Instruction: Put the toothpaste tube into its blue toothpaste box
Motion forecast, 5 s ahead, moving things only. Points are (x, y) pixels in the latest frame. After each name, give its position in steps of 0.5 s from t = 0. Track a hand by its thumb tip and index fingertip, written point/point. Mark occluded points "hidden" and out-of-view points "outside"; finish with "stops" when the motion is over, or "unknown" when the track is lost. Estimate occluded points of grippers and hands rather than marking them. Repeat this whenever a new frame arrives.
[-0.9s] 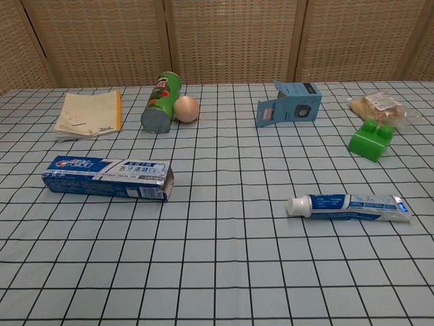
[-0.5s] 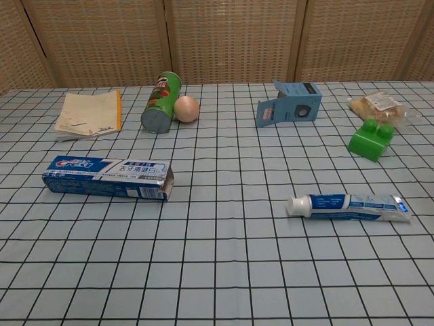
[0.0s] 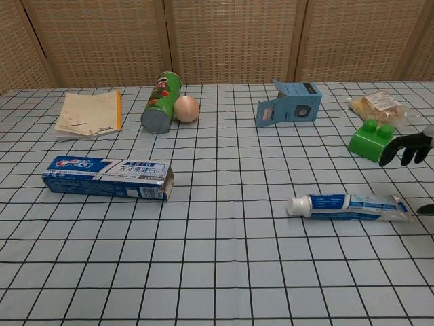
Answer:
blue and white toothpaste tube: (349, 207) (349, 207) (350, 204) (359, 196) (368, 165) (375, 158) (379, 156) (383, 129) (387, 59) (359, 0) (344, 0)
blue Crest toothpaste box: (108, 178) (108, 178) (108, 178) (108, 178) (108, 178) (108, 178) (106, 173) (114, 146) (147, 109) (183, 121) (198, 103)
left robot hand: outside outside outside outside (5, 180)/(41, 101) (67, 192)/(103, 135) (92, 189)/(113, 149) (108, 166)/(113, 127) (142, 138)/(138, 89) (174, 149)/(173, 99) (189, 134)/(188, 83)
right robot hand: (417, 211)/(381, 165) (382, 230)/(357, 193) (377, 218)/(362, 192) (384, 211)/(372, 186) (395, 179)/(385, 153) (408, 171)/(395, 145) (413, 169)/(399, 143) (422, 139)/(407, 114) outside outside outside

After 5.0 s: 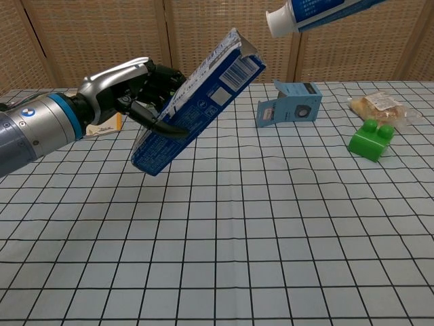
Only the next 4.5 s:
blue and white toothpaste tube: (344, 0) (332, 10) (336, 24) (296, 66) hidden hidden hidden hidden hidden hidden
blue Crest toothpaste box: (198, 103) (214, 93) (243, 93) (272, 88) (275, 73) (213, 38) (165, 107) (138, 162) (144, 190) (144, 190)
left robot hand: (189, 134)/(188, 83) (203, 126)/(202, 73) (229, 128)/(228, 75) (258, 120)/(249, 71) (262, 95)/(247, 62) (211, 50)/(191, 17) (155, 125)/(155, 83) (133, 174)/(138, 139) (130, 189)/(145, 145) (99, 164)/(114, 87)
right robot hand: outside outside (376, 16)/(373, 0) (352, 20)/(346, 0) outside outside outside outside outside outside

